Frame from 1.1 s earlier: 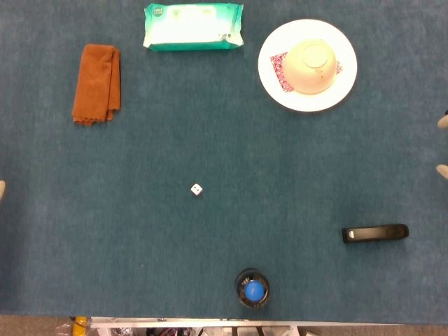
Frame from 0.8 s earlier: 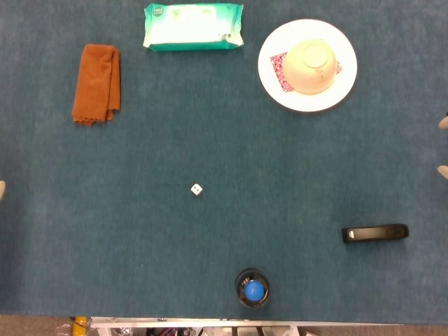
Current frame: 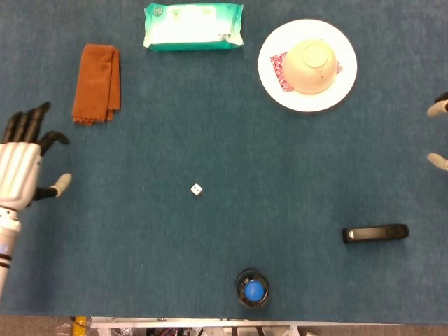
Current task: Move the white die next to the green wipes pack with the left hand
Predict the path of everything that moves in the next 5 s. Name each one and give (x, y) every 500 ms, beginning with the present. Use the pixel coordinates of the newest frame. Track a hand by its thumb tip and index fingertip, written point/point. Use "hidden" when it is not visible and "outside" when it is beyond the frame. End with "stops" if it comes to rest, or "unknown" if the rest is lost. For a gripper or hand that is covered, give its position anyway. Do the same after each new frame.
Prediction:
left robot hand: (69, 176)/(68, 142) (124, 184)/(130, 153) (148, 186)/(155, 160) (168, 202)/(178, 178) (182, 201)/(194, 178) (187, 203)/(201, 182) (190, 199)/(204, 178) (193, 199)/(206, 180) (195, 200)/(209, 182) (195, 200)/(208, 183) (196, 200)/(205, 186)
right robot hand: (429, 156)/(429, 113) (404, 147)/(399, 104) (404, 146)/(399, 104) (403, 143)/(398, 100) (406, 140)/(401, 97) (410, 138)/(406, 95) (413, 138)/(409, 94) (415, 139)/(412, 95) (419, 139)/(415, 95) (421, 139)/(419, 96) (422, 139)/(419, 97)

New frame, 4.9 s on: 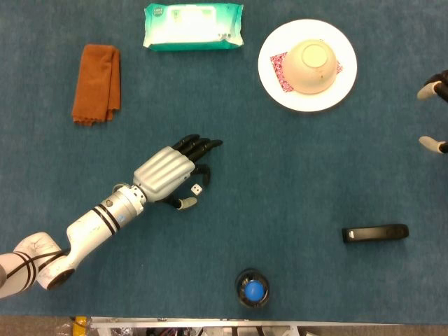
white die: (197, 189) (197, 189) (195, 190) (192, 186) (181, 170) (145, 142) (121, 131) (135, 92) (206, 62) (207, 55) (207, 55)
left robot hand: (195, 200)/(205, 186) (197, 197)/(204, 186) (196, 197)/(200, 186) (193, 193)/(197, 182) (183, 177)/(185, 165) (150, 148)/(147, 135) (127, 138)/(123, 125) (112, 112)/(110, 69) (116, 133)/(117, 92) (108, 138)/(109, 100) (66, 140)/(63, 105)
right robot hand: (421, 139)/(419, 97) (422, 140)/(420, 97) (423, 140)/(421, 98) (422, 140)/(421, 97) (422, 140)/(421, 98) (419, 143)/(418, 100) (419, 144)/(418, 102) (421, 146)/(420, 104) (421, 145)/(420, 103) (422, 145)/(422, 102) (426, 145)/(426, 102)

